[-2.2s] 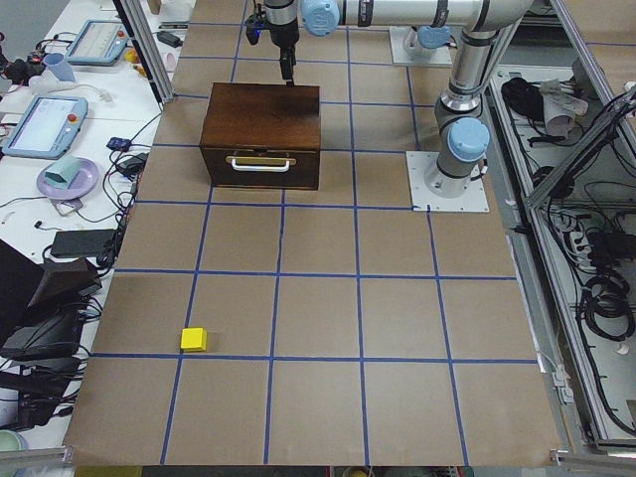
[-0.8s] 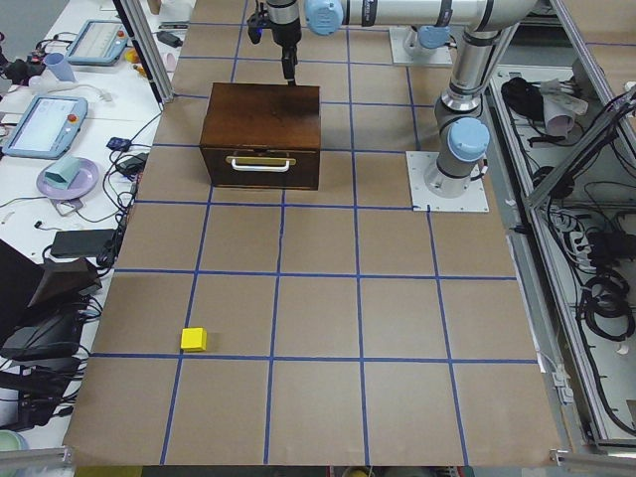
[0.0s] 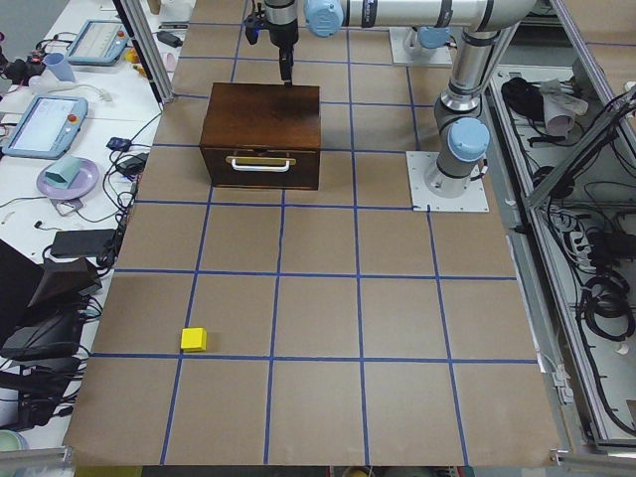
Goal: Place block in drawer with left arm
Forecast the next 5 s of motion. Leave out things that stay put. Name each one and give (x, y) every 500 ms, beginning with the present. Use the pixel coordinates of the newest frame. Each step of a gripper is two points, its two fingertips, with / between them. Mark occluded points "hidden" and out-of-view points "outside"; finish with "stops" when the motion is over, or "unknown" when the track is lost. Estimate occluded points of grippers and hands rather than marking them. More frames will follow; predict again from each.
robot's left gripper: (289, 88)/(290, 68) (278, 102)/(278, 80) (266, 139)/(266, 112) (255, 175)/(258, 146) (248, 188)/(252, 159) (252, 192)/(255, 164) (256, 192)/(258, 164) (257, 194)/(259, 166) (256, 196)/(258, 168) (252, 200)/(255, 172) (252, 205)/(255, 177)

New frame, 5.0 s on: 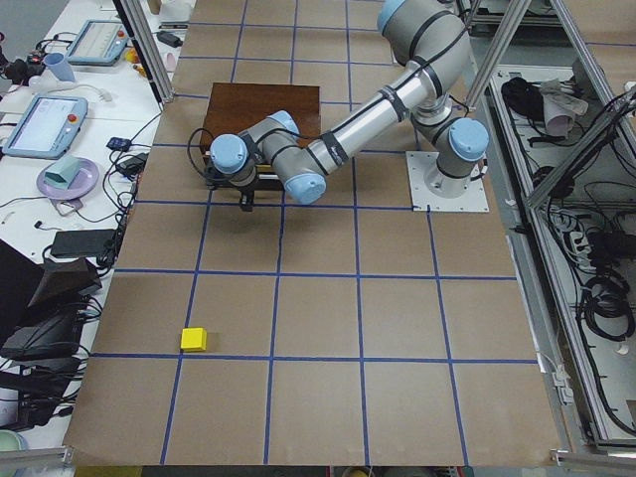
wooden drawer with white handle: (259, 152) (259, 154) (259, 157) (259, 160) (258, 164) (258, 169) (258, 174) (257, 178) stops
robot's left gripper: (252, 205)/(255, 177) (251, 206)/(254, 179) (247, 209)/(253, 182) (245, 211)/(252, 184) (245, 216)/(253, 189) (243, 221)/(252, 194) (236, 227)/(248, 200) (233, 231)/(246, 204) (229, 234)/(243, 208) (227, 235)/(241, 208) (219, 272)/(232, 242)

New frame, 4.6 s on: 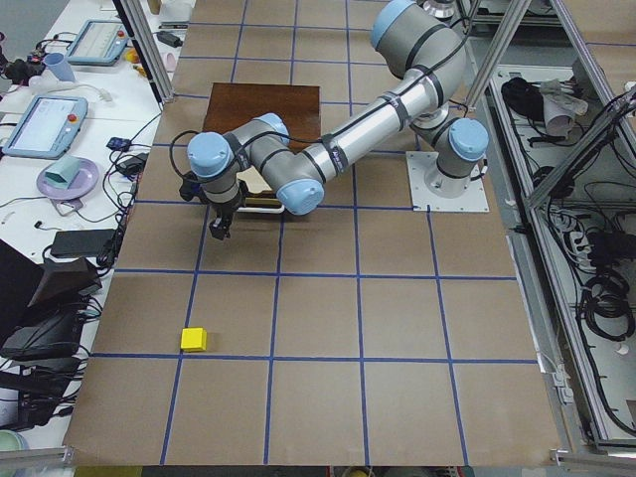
yellow block: (194, 340) (194, 340) (194, 340) (194, 340) (194, 340) (194, 339) (198, 308) (202, 278) (207, 247) (219, 217) (232, 187)
robot's left gripper: (227, 238)/(241, 210) (217, 278)/(229, 247) (195, 315)/(208, 283) (182, 338)/(195, 306) (183, 349)/(195, 318) (188, 357)/(198, 327) (188, 351)/(195, 333) (188, 326)/(196, 307) (202, 260)/(208, 242) (216, 193)/(219, 176) (235, 169)/(237, 154)

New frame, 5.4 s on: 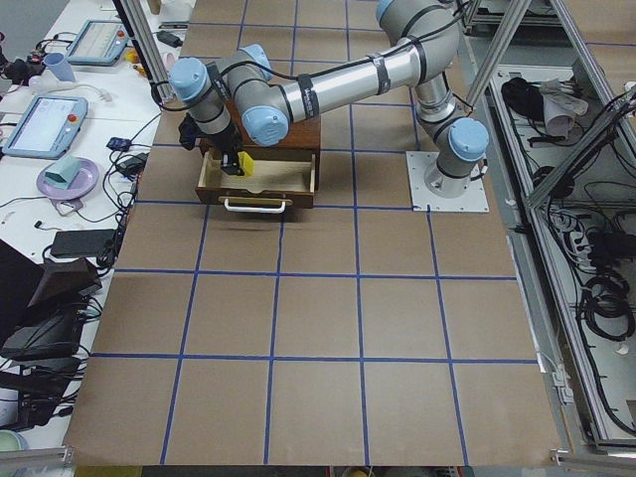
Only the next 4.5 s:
yellow block: (241, 164) (244, 172) (247, 174) stops
robot's left gripper: (242, 174)/(244, 159) (244, 182)/(246, 167) (246, 180)/(248, 164) (243, 179)/(246, 153) (244, 156)/(248, 130) (250, 121)/(256, 100) (267, 88)/(269, 68) (285, 84)/(287, 66) (291, 88)/(294, 69) (292, 92)/(293, 72)

